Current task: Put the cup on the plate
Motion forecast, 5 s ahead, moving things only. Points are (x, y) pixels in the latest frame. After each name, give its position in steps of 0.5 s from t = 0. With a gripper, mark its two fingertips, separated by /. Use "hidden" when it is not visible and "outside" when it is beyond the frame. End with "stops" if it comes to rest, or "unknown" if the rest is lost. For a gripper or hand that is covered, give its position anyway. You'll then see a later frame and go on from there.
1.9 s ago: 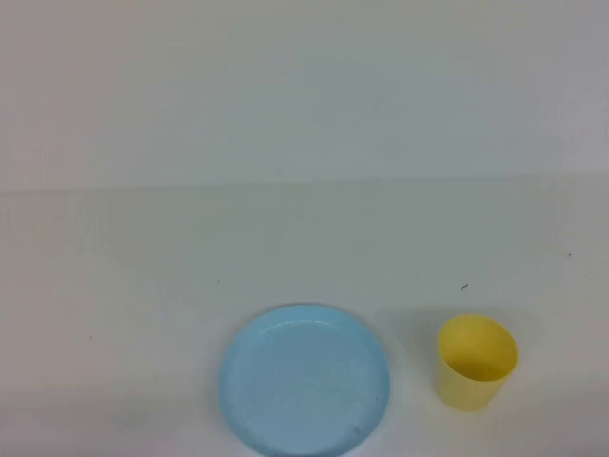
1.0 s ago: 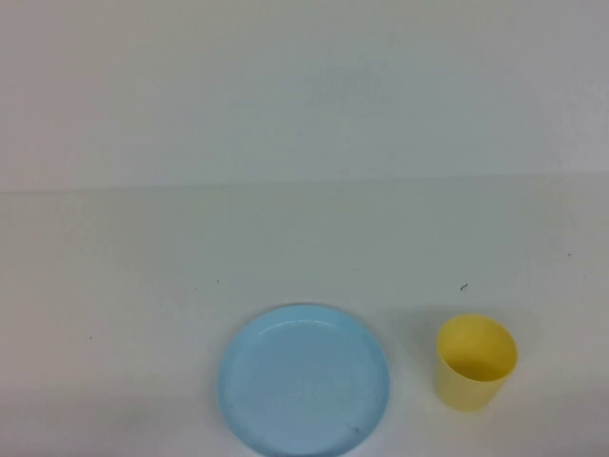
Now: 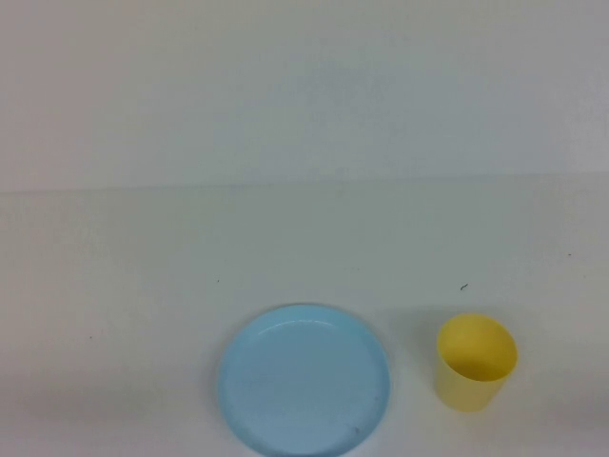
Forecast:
light blue plate: (304, 381) (304, 381) (304, 381) (304, 381) (304, 381) (304, 381) (304, 381) (305, 381) (300, 381) (304, 380) (319, 380)
robot's left gripper: outside outside outside (132, 352)/(154, 364) (199, 324)/(224, 344) (225, 344)/(250, 360) (212, 382)/(238, 394) (215, 395)/(234, 403) (225, 389)/(227, 390) (258, 292)/(258, 292) (268, 324)/(271, 326)

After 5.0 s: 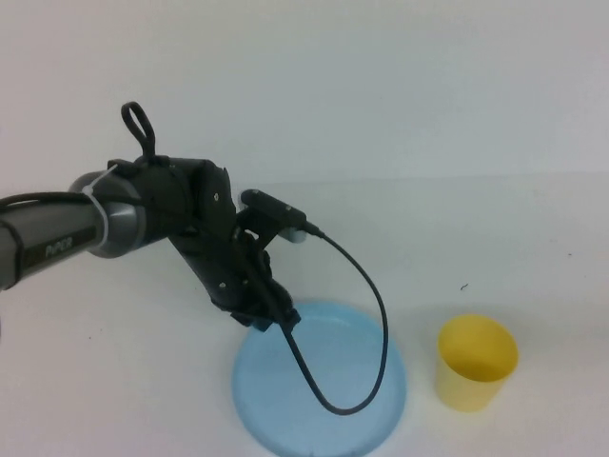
yellow cup: (476, 362) (476, 362) (476, 362) (476, 362) (482, 362) (436, 271) (352, 314) (318, 353) stops
robot's left gripper: (268, 324)/(271, 326) (275, 254)/(289, 261) (125, 102)/(139, 111) outside outside outside outside outside outside outside outside
robot's right gripper: outside outside (562, 328)/(593, 312) (493, 336)/(520, 320) (497, 353)/(515, 342) (485, 257)/(487, 255) (333, 306)/(335, 305) (336, 336)/(337, 335) (328, 347)/(348, 331) (344, 163)/(359, 151) outside

